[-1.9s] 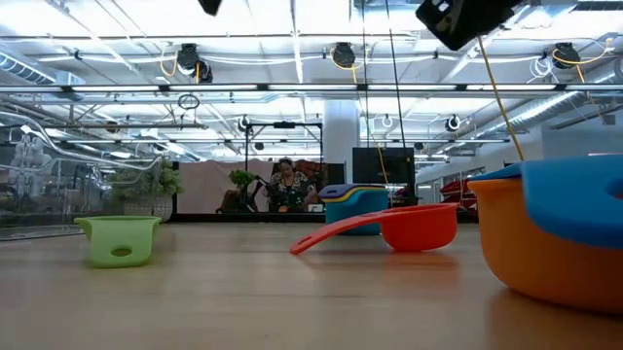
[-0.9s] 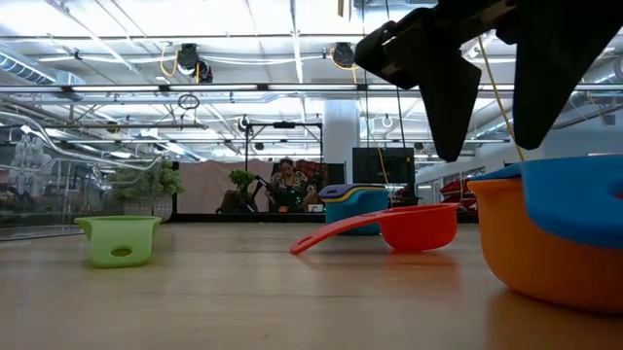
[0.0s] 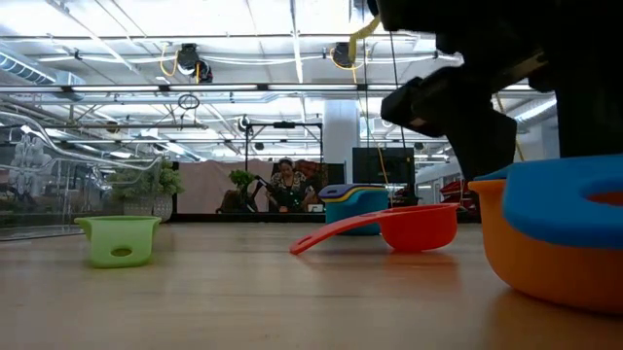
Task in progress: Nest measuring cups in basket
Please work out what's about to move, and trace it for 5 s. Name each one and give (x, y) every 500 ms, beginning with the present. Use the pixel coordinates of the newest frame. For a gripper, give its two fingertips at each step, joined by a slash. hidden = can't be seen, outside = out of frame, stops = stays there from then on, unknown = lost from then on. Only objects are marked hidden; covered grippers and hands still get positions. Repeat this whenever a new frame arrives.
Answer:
orange measuring cup: (556, 245) (594, 230) (404, 59) (344, 143) (351, 160) (358, 177) (362, 188) (360, 188) (349, 188) (346, 186) (373, 189)
blue measuring cup: (559, 204) (592, 194) (412, 26) (348, 124) (353, 148) (358, 171) (361, 185) (358, 186) (345, 183) (340, 182) (367, 186)
large teal measuring cup: (356, 212) (356, 212) (356, 212) (356, 212) (356, 212) (356, 212) (356, 212) (352, 211) (342, 210) (337, 208) (362, 211)
yellow measuring cup: (353, 203) (353, 203) (353, 203) (353, 203) (353, 204) (352, 204) (351, 204) (348, 204) (338, 202) (333, 200) (358, 203)
purple measuring cup: (351, 198) (351, 198) (351, 198) (351, 198) (351, 199) (350, 199) (349, 199) (346, 199) (336, 198) (331, 195) (356, 199)
robot's right gripper: (569, 226)/(491, 229) (563, 252)/(550, 251) (380, 62)/(377, 63) (335, 130)/(333, 130) (340, 163)/(338, 163) (349, 170)/(348, 170) (350, 170)/(344, 169) (346, 174)/(341, 172) (349, 203)/(343, 202) (362, 213)/(355, 213) (362, 192)/(355, 191)

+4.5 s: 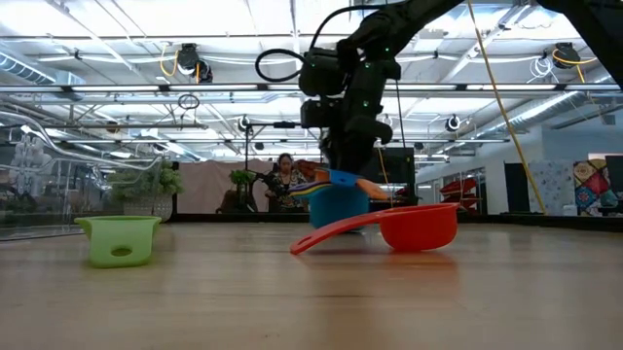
orange measuring cup: (346, 186) (373, 189) (374, 187) (375, 187) (376, 193) (384, 193) stops
blue measuring cup: (340, 182) (367, 186) (370, 184) (374, 183) (374, 187) stops
large teal measuring cup: (337, 208) (362, 211) (364, 211) (365, 211) (367, 211) (378, 211) stops
yellow measuring cup: (333, 200) (358, 203) (361, 203) (363, 203) (365, 203) (373, 203) stops
purple measuring cup: (331, 195) (356, 199) (359, 199) (361, 198) (363, 198) (372, 199) stops
robot's left gripper: outside outside outside outside outside outside (260, 30)/(260, 15) (276, 131)/(282, 131) (284, 171)/(284, 171) (296, 196)/(296, 196) (312, 211)/(312, 211)
robot's right gripper: (362, 213)/(355, 213) (362, 192)/(355, 191) (364, 190)/(353, 187) (361, 187)/(347, 179) (367, 212)/(352, 201) (365, 174)/(352, 165) (406, 163)/(392, 158) (467, 175)/(447, 169) (446, 193)/(439, 191) (425, 190)/(425, 190) (433, 199)/(433, 199)

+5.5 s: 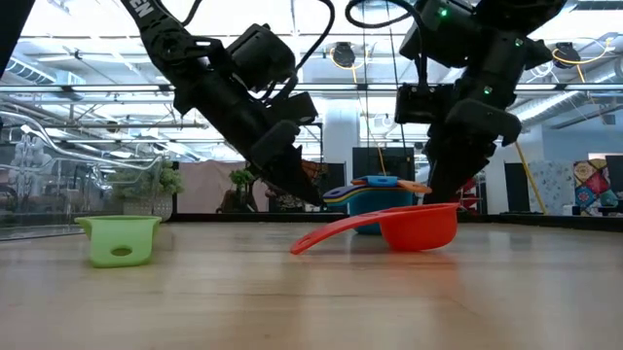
orange measuring cup: (384, 193) (380, 193) (379, 193) (377, 193) (377, 193) (377, 193) (377, 193) (376, 194) (376, 194) (375, 193) (368, 193)
blue measuring cup: (379, 188) (374, 187) (372, 187) (368, 189) (368, 189) (368, 189) (368, 189) (368, 189) (367, 189) (366, 189) (358, 188)
robot's left gripper: (321, 203)/(321, 203) (333, 191)/(333, 191) (339, 183)/(339, 183) (340, 164)/(340, 163) (277, 188)/(277, 188) (299, 214)/(299, 214) (316, 200)/(316, 200) (316, 199)/(316, 199) (322, 218)/(322, 218) (330, 214)/(330, 214) (331, 213)/(331, 213)
robot's right gripper: (426, 210)/(426, 210) (405, 203)/(405, 203) (393, 196)/(393, 196) (402, 203)/(402, 203) (405, 204)/(405, 204) (399, 200)/(399, 200) (396, 197)/(396, 197) (380, 184)/(380, 184) (384, 188)/(384, 188) (388, 192)/(388, 192) (378, 231)/(378, 231)

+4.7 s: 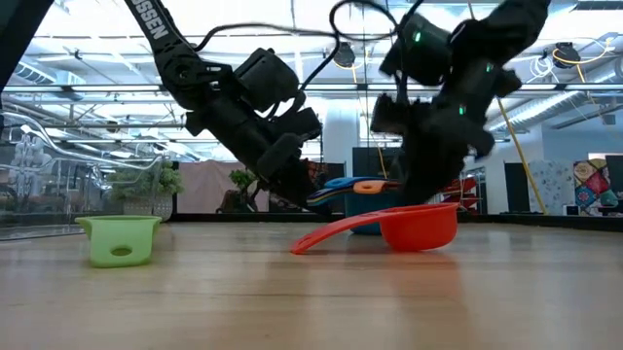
red measuring cup: (397, 227) (397, 227) (397, 227) (397, 227) (397, 227) (397, 227) (397, 227) (397, 227) (397, 227) (406, 224) (417, 163)
robot's left gripper: (330, 214)/(330, 214) (336, 208)/(337, 208) (343, 200)/(343, 200) (341, 203)/(341, 203) (334, 210)/(335, 210) (319, 157)/(320, 157) (296, 48)/(296, 47) (283, 22)/(283, 21) (283, 19)/(283, 18) (283, 19)/(283, 18) (279, 27)/(279, 27)
robot's right gripper: (393, 222)/(393, 222) (369, 224)/(369, 224) (358, 215)/(358, 215) (345, 195)/(345, 195) (357, 203)/(357, 203) (373, 132)/(373, 132) (439, 142)/(428, 152) (427, 177)/(424, 190) (417, 191)/(418, 202) (423, 239)/(423, 245) (416, 177)/(416, 177)

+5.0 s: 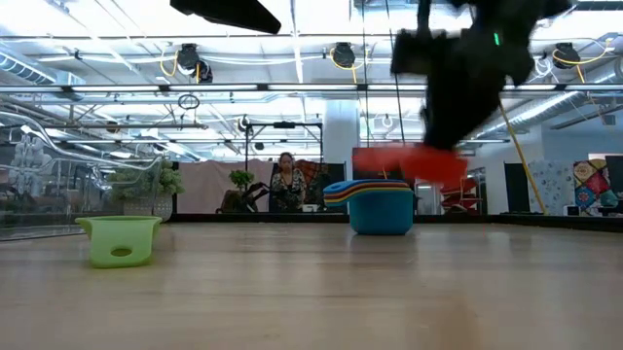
red measuring cup: (417, 163) (399, 165) (382, 167) (369, 171) (379, 183) (385, 187) stops
green measuring cup: (120, 240) (120, 240) (120, 240) (120, 240) (120, 240) (120, 240) (120, 240) (120, 240) (128, 238) (160, 238) (153, 239)
robot's left gripper: (279, 27)/(279, 27) (287, 26)/(287, 26) (288, 28)/(287, 27) (287, 30)/(287, 29) (287, 30)/(287, 30) (286, 32)/(286, 31) (175, 124)/(173, 124) (144, 141)/(99, 135) (141, 228)/(82, 237) (157, 224)/(113, 232) (129, 230)/(115, 232)
robot's right gripper: (416, 177)/(416, 177) (374, 112)/(374, 112) (369, 150)/(369, 150) (373, 174)/(373, 174) (365, 172)/(364, 171) (347, 118)/(346, 122) (359, 81)/(353, 85) (370, 87)/(364, 93) (374, 81)/(367, 88) stops

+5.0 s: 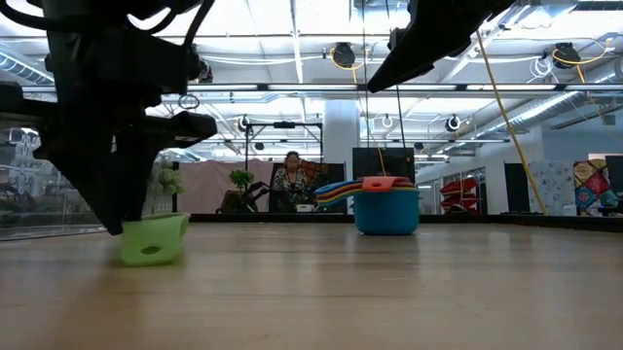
green measuring cup: (153, 239) (229, 147) (296, 43) (311, 12) (313, 4) hidden hidden (358, 14) (379, 37) (385, 108) (379, 153)
robot's left gripper: (129, 230)/(115, 232) (175, 173)/(174, 173) (284, 36)/(284, 36) outside outside outside outside outside outside outside outside
robot's right gripper: (374, 82)/(368, 89) (378, 76)/(369, 85) (366, 6)/(352, 12) outside outside outside outside (345, 4)/(345, 5) (385, 53)/(384, 53) (395, 127)/(395, 127) (392, 168)/(391, 168)

